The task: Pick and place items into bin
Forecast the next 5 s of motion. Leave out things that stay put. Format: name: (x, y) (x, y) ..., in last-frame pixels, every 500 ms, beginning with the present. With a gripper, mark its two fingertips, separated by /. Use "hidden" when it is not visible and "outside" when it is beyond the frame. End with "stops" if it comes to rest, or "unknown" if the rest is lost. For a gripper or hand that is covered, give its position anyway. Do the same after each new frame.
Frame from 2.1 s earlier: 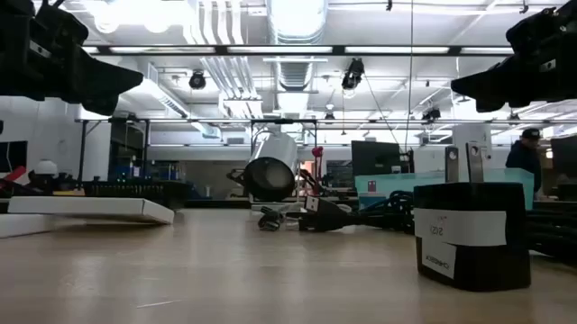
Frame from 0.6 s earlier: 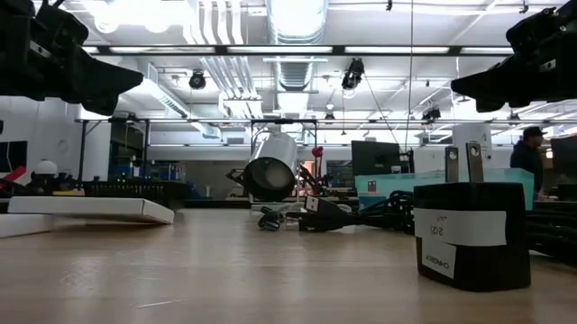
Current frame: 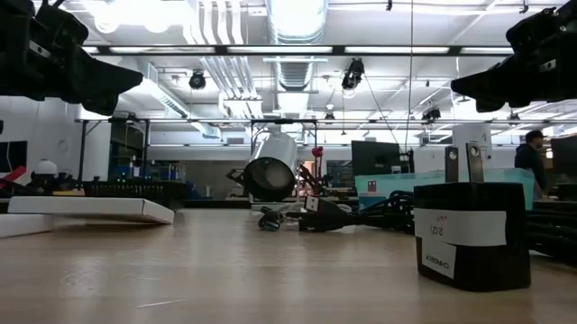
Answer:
robot's left gripper: (139, 80)/(139, 80) (139, 80)/(139, 80) (139, 81)/(139, 80) (139, 81)/(139, 80) (139, 80)/(139, 80) (139, 80)/(139, 80) (139, 81)/(139, 80) (139, 80)/(139, 80) (139, 52)/(139, 52) (140, 46)/(140, 46) (146, 52)/(146, 52)
robot's right gripper: (449, 87)/(449, 87) (449, 87)/(449, 87) (449, 87)/(449, 87) (449, 87)/(449, 87) (449, 87)/(449, 87) (449, 87)/(449, 87) (449, 87)/(449, 87) (448, 88)/(448, 88) (448, 87)/(448, 87) (453, 70)/(453, 70) (447, 63)/(446, 63)

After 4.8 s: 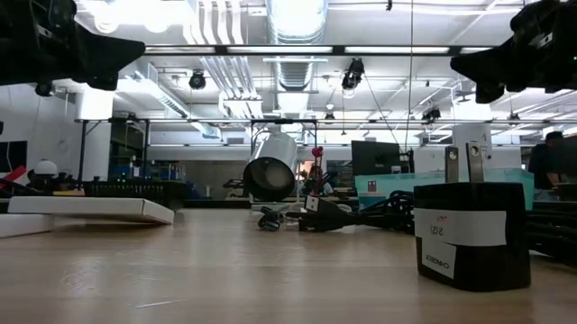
blue and white USB charger: (371, 203) (371, 203) (371, 203) (371, 203) (371, 203) (371, 203) (371, 203) (371, 203) (371, 203) (370, 203) (359, 196)
robot's left gripper: (143, 51)/(143, 51) (150, 53)/(148, 51) (158, 50)/(152, 44) (161, 56)/(155, 51) stops
robot's right gripper: (448, 64)/(448, 64) (438, 66)/(432, 72) (404, 71)/(397, 79) (371, 124)/(365, 125) (353, 146)/(344, 142) (356, 167)/(353, 160) (365, 182)/(355, 171) (373, 206)/(362, 193) (373, 209)/(364, 198) (372, 209)/(365, 202) (359, 201)/(356, 195)

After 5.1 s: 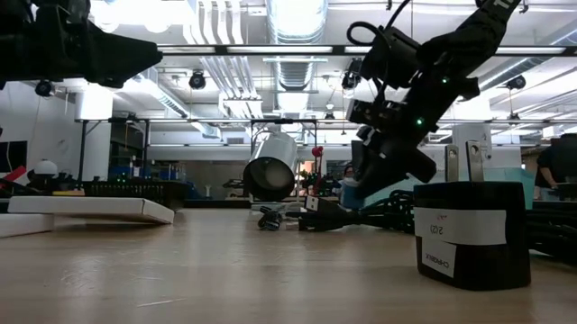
blue and white USB charger: (353, 193) (350, 154) (389, 106) (450, 95) hidden hidden hidden hidden hidden hidden hidden
robot's left gripper: (161, 58)/(155, 53) (161, 58)/(155, 53) (161, 57)/(155, 52) (159, 49)/(154, 43) (159, 48)/(153, 41) (160, 51)/(155, 45) stops
robot's right gripper: (354, 197)/(351, 191) (351, 156)/(346, 158) (394, 105)/(384, 115) (461, 93)/(443, 109) outside/(571, 117) outside outside outside outside/(575, 73) outside/(500, 72) (527, 142)/(447, 145)

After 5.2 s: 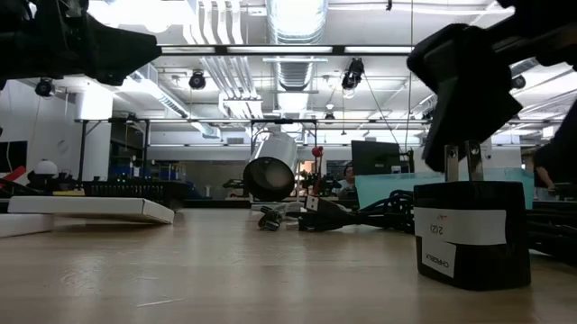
black charger with white labels: (472, 230) (472, 230) (467, 229) (460, 229) (458, 229) (457, 229) (455, 228) (451, 227) (447, 227) (451, 227) (479, 194)
robot's right gripper: (542, 177)/(434, 170) (522, 228)/(421, 203) (500, 224)/(427, 207) (494, 223)/(447, 213) (510, 226)/(431, 208) (497, 214)/(412, 195) (484, 229)/(413, 208) (472, 228)/(420, 212) (480, 226)/(397, 201) (464, 222)/(408, 206) (502, 207)/(453, 198)

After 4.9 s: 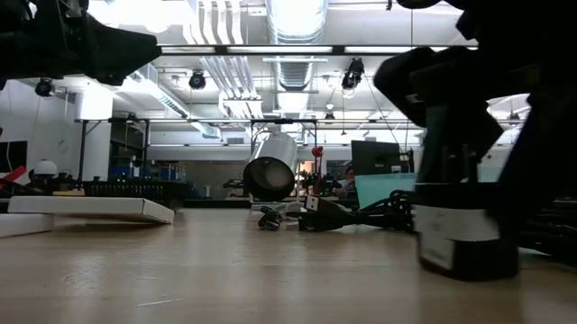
black charger with white labels: (465, 226) (536, 65) hidden hidden hidden hidden hidden hidden hidden hidden hidden
black cable bundle with red strap: (490, 225) (490, 225) (490, 225) (490, 225) (490, 225) (490, 225) (490, 225) (490, 225) (488, 226) (478, 228) (467, 228)
robot's right gripper: (486, 218)/(436, 206) (563, 54)/(512, 75) outside outside outside (505, 57)/(485, 73) (501, 87)/(499, 115) (519, 156)/(515, 175) (528, 202)/(519, 212) (510, 223)/(501, 227) (536, 235)/(534, 235)

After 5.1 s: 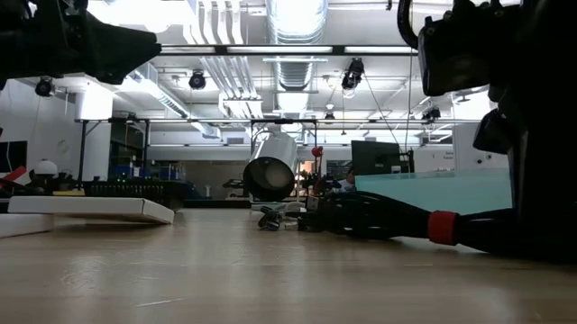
black cable bundle with red strap: (464, 228) (460, 171) (465, 100) (455, 108) (454, 131) (452, 155) (452, 174) (452, 191) (453, 204) stops
robot's left gripper: (160, 50)/(155, 43) (160, 49)/(155, 43) (160, 50)/(155, 43) (162, 55)/(157, 49) (164, 60)/(159, 55) stops
robot's right gripper: (538, 235)/(538, 235) (513, 163)/(513, 163) (492, 93)/(492, 93) (479, 101)/(479, 101) (452, 126)/(452, 126) (472, 156)/(472, 156) (470, 161)/(470, 161) (468, 161)/(470, 160) (428, 132)/(431, 139) (435, 95)/(421, 106) (405, 169)/(388, 165)

